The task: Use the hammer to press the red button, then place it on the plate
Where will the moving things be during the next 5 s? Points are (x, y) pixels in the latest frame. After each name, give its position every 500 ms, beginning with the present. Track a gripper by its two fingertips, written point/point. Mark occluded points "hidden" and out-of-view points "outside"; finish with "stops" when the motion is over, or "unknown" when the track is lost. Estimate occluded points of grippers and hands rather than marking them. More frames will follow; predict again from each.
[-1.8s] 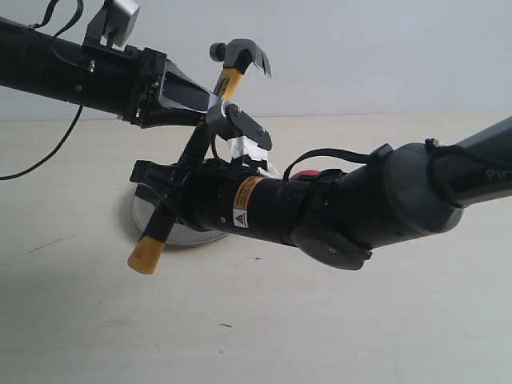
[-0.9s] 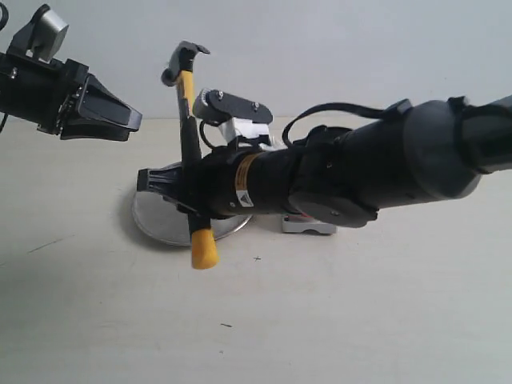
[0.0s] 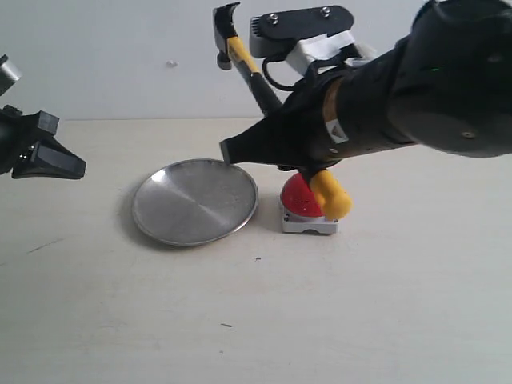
black and yellow claw hammer: (277, 112) (370, 165) (424, 215) (415, 228) (392, 215) (373, 180) (369, 205) (321, 176) (260, 122) (225, 138) (190, 154)
robot's left gripper: (87, 170)/(87, 170) (60, 192)/(60, 191) (56, 227)/(56, 228) (52, 286)/(53, 287) (65, 353)/(65, 353) (66, 354)/(66, 355) (66, 354)/(66, 355) (66, 356)/(66, 356) (58, 334)/(58, 335) (26, 313)/(26, 313) (29, 314)/(30, 315)
robot's right gripper: (261, 144)/(283, 139) (349, 183)/(373, 178) (400, 263)/(424, 258) (394, 265)/(417, 260) (364, 232)/(385, 227) (357, 240)/(378, 235) (351, 195)/(373, 190) (319, 138)/(340, 138) (215, 159)/(231, 168) (169, 154)/(181, 166) (167, 166)/(181, 175)

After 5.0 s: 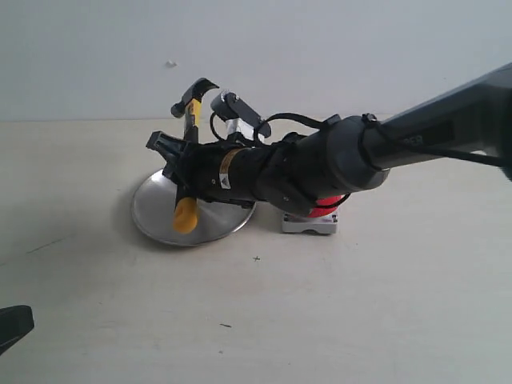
black and yellow claw hammer: (190, 154) (192, 171) (193, 189) (191, 194) (190, 193) (190, 196) stops
robot's right gripper: (167, 166)/(181, 175) (171, 200)/(183, 209) (169, 201)/(181, 211) (163, 197)/(182, 214) (162, 191)/(185, 207) (159, 208)/(184, 222) (186, 195)/(189, 195) (324, 179)/(325, 179) (423, 166)/(423, 166) (434, 160)/(435, 160) outside

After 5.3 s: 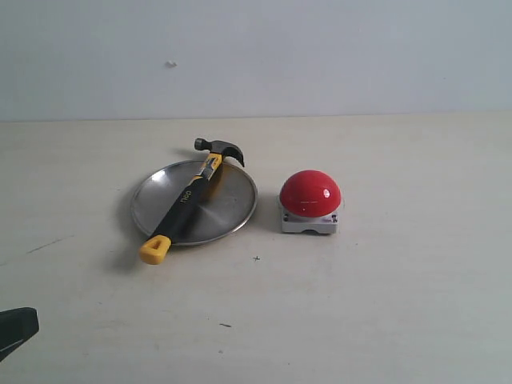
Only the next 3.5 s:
robot's left gripper: (34, 317)/(35, 317) (34, 317)/(35, 317) (34, 317)/(35, 317) (34, 317)/(35, 318) outside outside outside outside

